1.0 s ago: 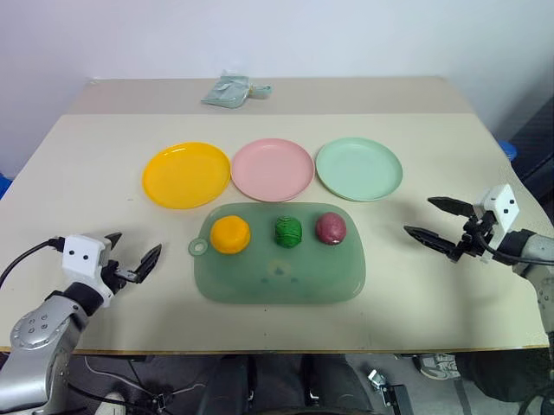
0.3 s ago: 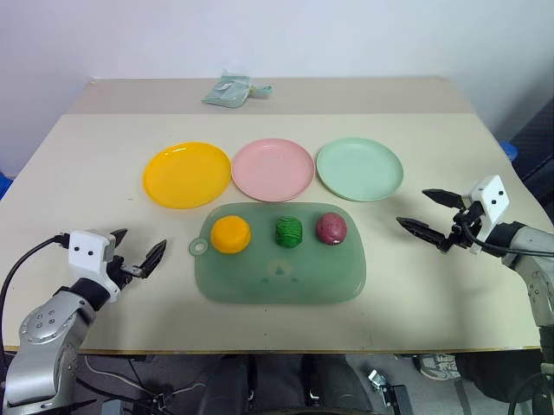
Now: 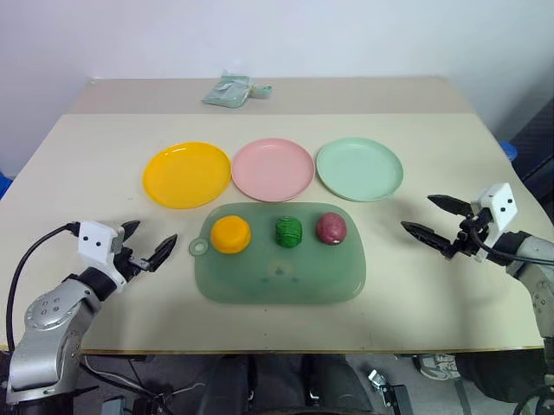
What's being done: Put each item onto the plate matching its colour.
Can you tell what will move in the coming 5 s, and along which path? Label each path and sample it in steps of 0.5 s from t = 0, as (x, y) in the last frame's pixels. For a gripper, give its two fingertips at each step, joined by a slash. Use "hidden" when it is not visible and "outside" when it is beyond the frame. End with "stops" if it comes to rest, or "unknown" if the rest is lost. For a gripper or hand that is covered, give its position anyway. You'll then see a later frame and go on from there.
yellow-orange round fruit: (230, 234) (230, 234) (241, 230) (247, 220) (248, 218) (219, 203) (171, 177) (172, 178) (172, 178) (165, 180) (165, 180)
left gripper: (140, 220)/(177, 234) (207, 219)/(229, 251) (225, 230)/(239, 250) (216, 210)/(238, 232) (237, 200)/(259, 225) (213, 188)/(237, 208) (161, 166)/(190, 175) (158, 144)/(196, 160) (269, 204)/(287, 237) (232, 209)/(251, 241) (220, 234)/(237, 269)
right gripper: (401, 222)/(427, 196) (396, 244)/(416, 212) (370, 252)/(390, 220) (366, 249)/(387, 216) (360, 243)/(383, 210) (357, 237)/(381, 205) (354, 233)/(378, 201) (352, 234)/(377, 202) (346, 233)/(368, 199) (311, 235)/(330, 197) (280, 246)/(297, 212)

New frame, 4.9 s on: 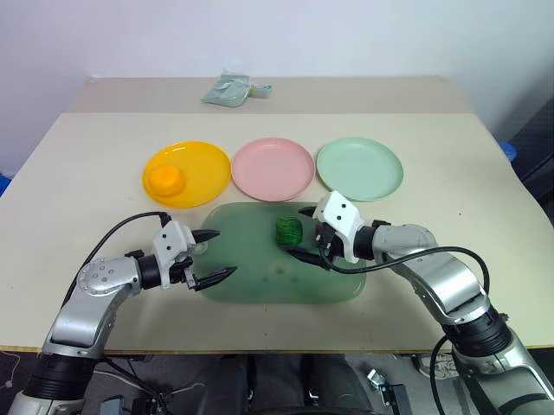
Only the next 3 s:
green toy cabbage: (288, 232) (290, 230) (345, 137) (351, 164) (356, 166) stops
purple-red round fruit: (331, 228) (343, 222) (341, 224) (338, 225) (340, 225) (302, 174) (286, 179)
left gripper: (220, 233)/(237, 267) (220, 241)/(236, 277) (222, 234)/(241, 269) (237, 228)/(256, 264) (233, 228)/(253, 264) (225, 223)/(246, 256) (191, 217)/(219, 244)
right gripper: (280, 246)/(298, 211) (280, 242)/(295, 217) (329, 145)/(352, 126) (344, 175)/(361, 162) (332, 227)/(348, 204) (291, 184)/(309, 163) (314, 189)/(337, 162)

